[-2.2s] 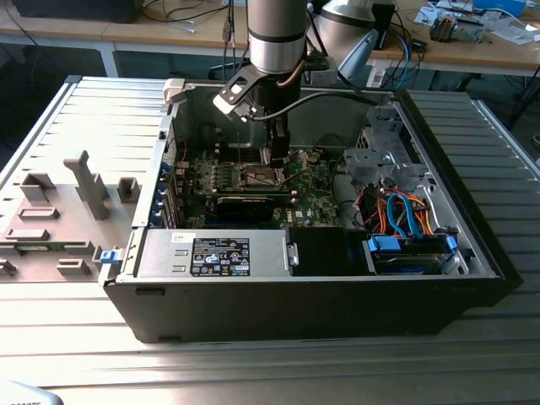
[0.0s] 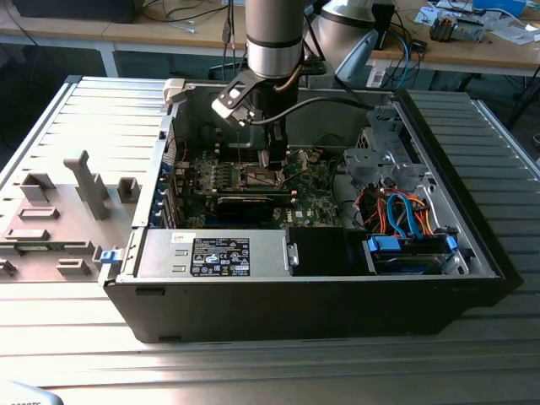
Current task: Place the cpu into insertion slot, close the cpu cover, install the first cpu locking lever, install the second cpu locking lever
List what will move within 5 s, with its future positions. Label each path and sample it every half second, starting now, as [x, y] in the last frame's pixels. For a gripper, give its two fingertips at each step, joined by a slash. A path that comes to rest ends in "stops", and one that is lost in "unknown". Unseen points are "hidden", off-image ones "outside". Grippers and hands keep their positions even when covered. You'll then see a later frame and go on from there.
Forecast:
square silver CPU: [270, 159] [270, 159] [269, 160] [269, 160] [268, 160] [267, 161] [266, 162] [265, 163] [264, 164] stops
gripper: [275, 169]/[271, 153] [274, 169]/[271, 153] [274, 170]/[271, 154] [274, 171]/[271, 155] [273, 171]/[270, 155] [272, 170]/[269, 154] [270, 171]/[267, 155] [269, 172]/[266, 156] [267, 173]/[265, 157] [266, 174]/[264, 158] [264, 177]/[262, 162]

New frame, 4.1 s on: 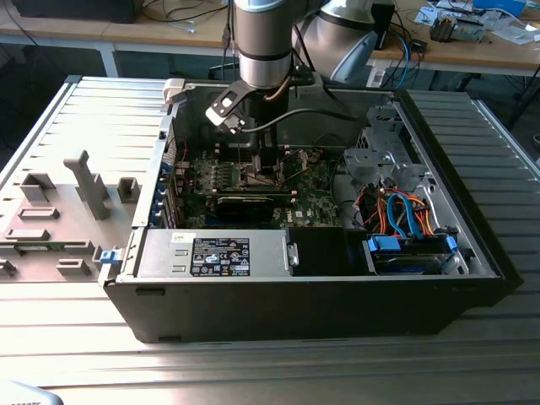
gripper: [267, 173]/[265, 158] [266, 174]/[264, 159] [264, 178]/[262, 162] [262, 180]/[261, 165] [262, 182]/[260, 167] stops

